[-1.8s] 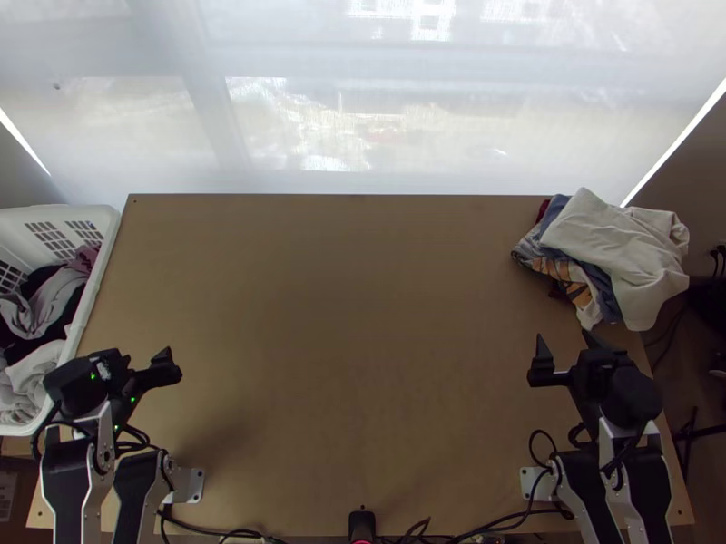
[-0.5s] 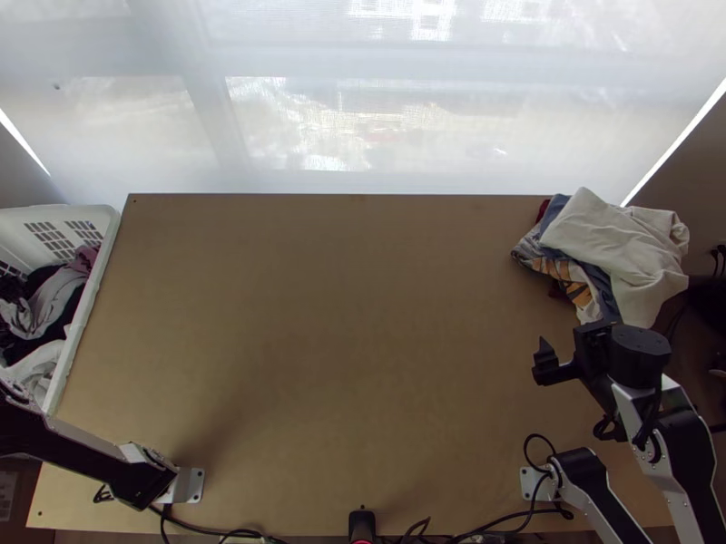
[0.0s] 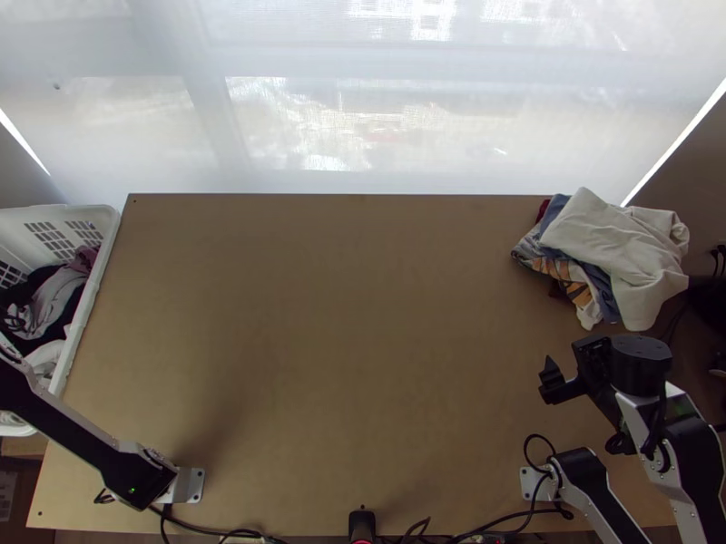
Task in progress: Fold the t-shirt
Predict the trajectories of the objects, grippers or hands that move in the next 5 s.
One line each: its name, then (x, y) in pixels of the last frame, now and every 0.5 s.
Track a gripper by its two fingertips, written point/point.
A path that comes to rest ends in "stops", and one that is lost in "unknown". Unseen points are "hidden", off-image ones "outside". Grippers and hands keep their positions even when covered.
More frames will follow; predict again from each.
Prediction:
gray t-shirt: (41, 304) (41, 304) (41, 304) (41, 304) (41, 304) (39, 298) (34, 266) (60, 243) (108, 235) (187, 266) (264, 307)
robot's left gripper: outside/(17, 297) outside/(24, 304) outside/(20, 312) (15, 321)/(15, 321) outside outside outside outside (38, 94)/(38, 94) (200, 119)/(200, 119) (386, 232)/(386, 232)
robot's right gripper: (544, 356)/(592, 336) (545, 373)/(592, 352) (544, 378)/(590, 357) (545, 379)/(591, 357) (545, 381)/(591, 360) (544, 379)/(590, 359) (543, 377)/(588, 356) (544, 376)/(590, 356) (547, 381)/(595, 363) (552, 389)/(601, 372) (555, 385)/(605, 370)

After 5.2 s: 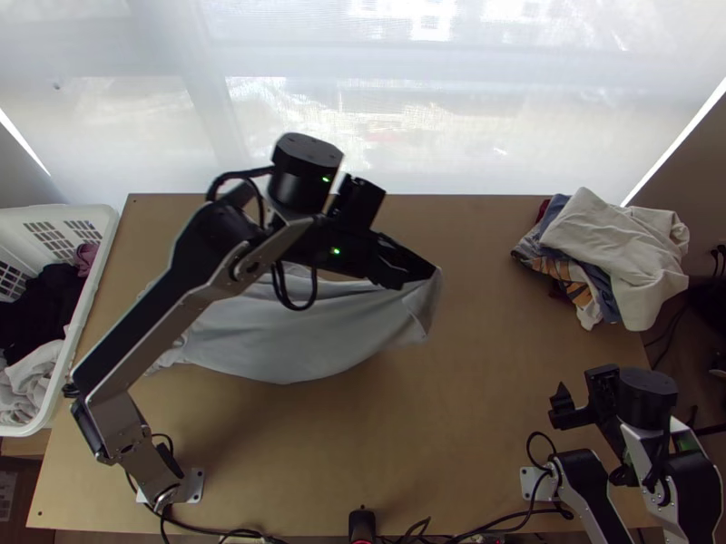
gray t-shirt: (289, 320) (304, 336) (319, 352) (322, 355) (322, 355) (322, 355) (322, 355) (327, 346) (360, 335) (372, 340) (371, 356)
robot's left gripper: (438, 273)/(438, 273) (512, 370)/(514, 373) (421, 316)/(445, 353) (236, 280)/(264, 297) (186, 290)/(218, 299) (190, 282)/(220, 289) (207, 294)/(209, 294) (224, 243)/(224, 243) (282, 156)/(282, 156) (353, 200)/(353, 200) (316, 243)/(316, 243)
robot's right gripper: (557, 384)/(608, 369) (563, 384)/(614, 371) (561, 379)/(613, 364) (545, 343)/(595, 321) (506, 313)/(551, 282) (485, 309)/(526, 275) (465, 295)/(503, 260) (470, 290)/(509, 254) (510, 295)/(556, 263) (494, 287)/(539, 251) (432, 274)/(466, 233)

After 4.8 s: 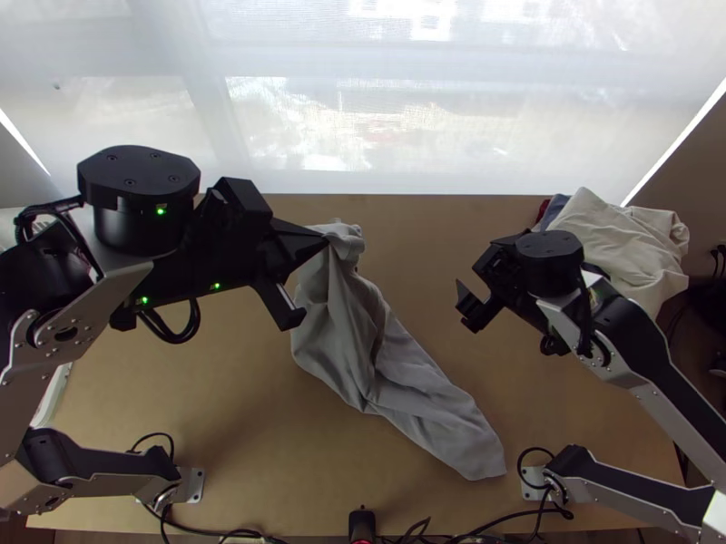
gray t-shirt: (374, 354) (366, 358) (359, 363) (353, 367) (352, 368) (352, 368) (352, 368) (352, 368) (352, 368) (333, 344) (276, 297)
robot's left gripper: (332, 241)/(332, 241) (308, 241)/(308, 241) (244, 254)/(244, 254) (190, 325)/(190, 325) (179, 355)/(179, 355) (179, 359)/(179, 359) (179, 358)/(179, 358) (179, 355)/(179, 355) (181, 354)/(181, 354) (165, 320)/(165, 320) (77, 223)/(77, 223)
robot's right gripper: (454, 281)/(490, 239) (396, 282)/(426, 238) (340, 327)/(358, 287) (334, 368)/(348, 327) (355, 310)/(378, 277) (336, 296)/(358, 267) (323, 287)/(347, 261) (318, 305)/(341, 277) (325, 320)/(339, 301) (322, 275)/(323, 274) (299, 234)/(300, 232)

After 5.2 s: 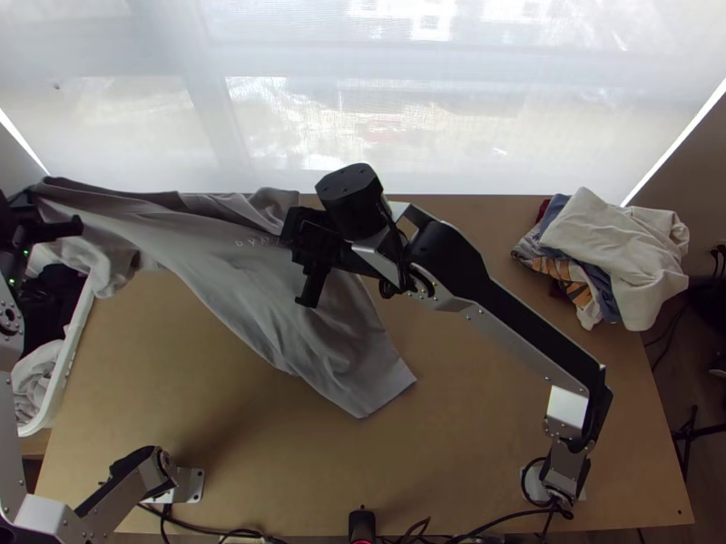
gray t-shirt: (247, 275) (196, 268) (144, 261) (152, 266) (249, 290) (346, 315) (371, 327) (364, 335) (362, 332) (359, 328) (356, 325)
robot's left gripper: (20, 190)/(20, 190) outside outside outside (161, 75)/(161, 75) (364, 139)/(364, 139) (375, 186)/(405, 206) (284, 312)/(310, 339) (268, 390)/(288, 420) (302, 390)/(318, 423) (312, 398)/(325, 431)
robot's right gripper: (280, 232)/(280, 231) (228, 215)/(228, 213) (169, 198)/(169, 196) (189, 218)/(189, 216) (335, 232)/(335, 230) (447, 300)/(448, 298) (483, 341)/(483, 340) (480, 324)/(481, 323) (481, 298)/(481, 297) (463, 277)/(463, 276) (432, 254)/(433, 253)

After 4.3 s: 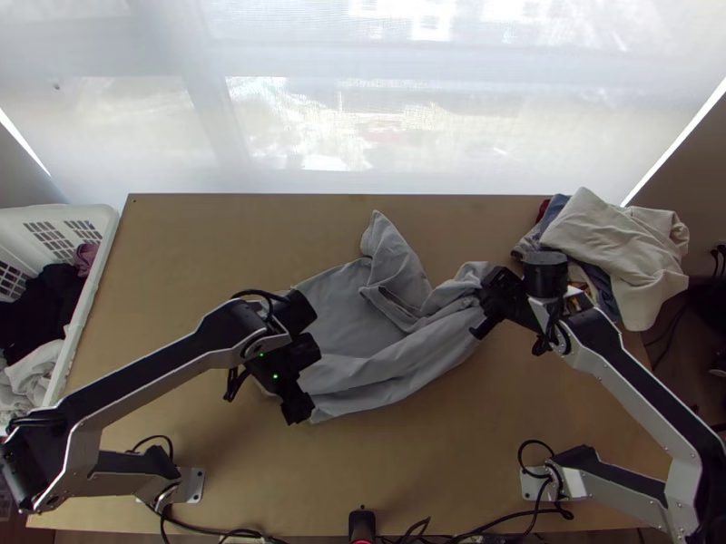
gray t-shirt: (361, 330) (358, 327) (354, 323) (351, 319) (350, 309) (348, 299) stops
robot's left gripper: (290, 390)/(307, 422) (310, 394)/(324, 428) (316, 407)/(325, 429) (313, 400)/(313, 400) (291, 328)/(291, 328) (240, 301)/(240, 301) (230, 306)/(230, 306) (234, 308)/(234, 308) (238, 304)/(238, 304) (230, 301)/(254, 311) (249, 329)/(272, 348)
robot's right gripper: (474, 287)/(475, 286) (442, 262)/(442, 261) (423, 248)/(423, 247) (404, 247)/(412, 241) (420, 246)/(450, 228) (440, 263)/(471, 246) (436, 289)/(466, 271) (425, 295)/(451, 274) (433, 272)/(435, 271) (428, 254)/(428, 253) (422, 243)/(422, 243)

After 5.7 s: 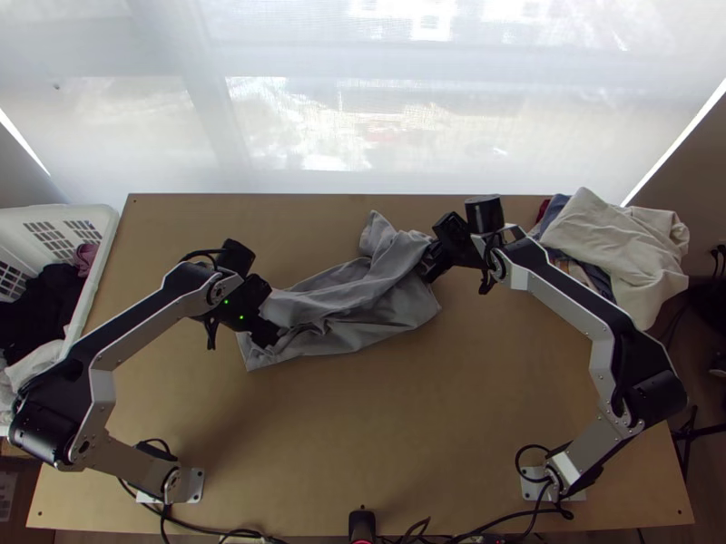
gray t-shirt: (349, 299) (349, 299) (349, 298) (347, 287) (349, 269) (366, 279) (379, 304) (386, 319) (392, 335) (384, 320) (374, 308)
robot's left gripper: (254, 328)/(275, 343) (267, 338)/(269, 339) (255, 312)/(255, 312) (225, 258)/(225, 258) (182, 239)/(182, 239) (68, 185)/(68, 185) outside (164, 246)/(164, 246) (204, 216)/(204, 216) (220, 187)/(220, 187) (236, 180)/(236, 180)
robot's right gripper: (423, 245)/(424, 244) (424, 244)/(425, 244) (438, 231)/(439, 230) (477, 211)/(478, 210) (552, 211)/(553, 210) (694, 214)/(696, 214) outside (632, 237)/(633, 237) (545, 209)/(546, 209) (497, 188)/(498, 188) (468, 175)/(469, 175)

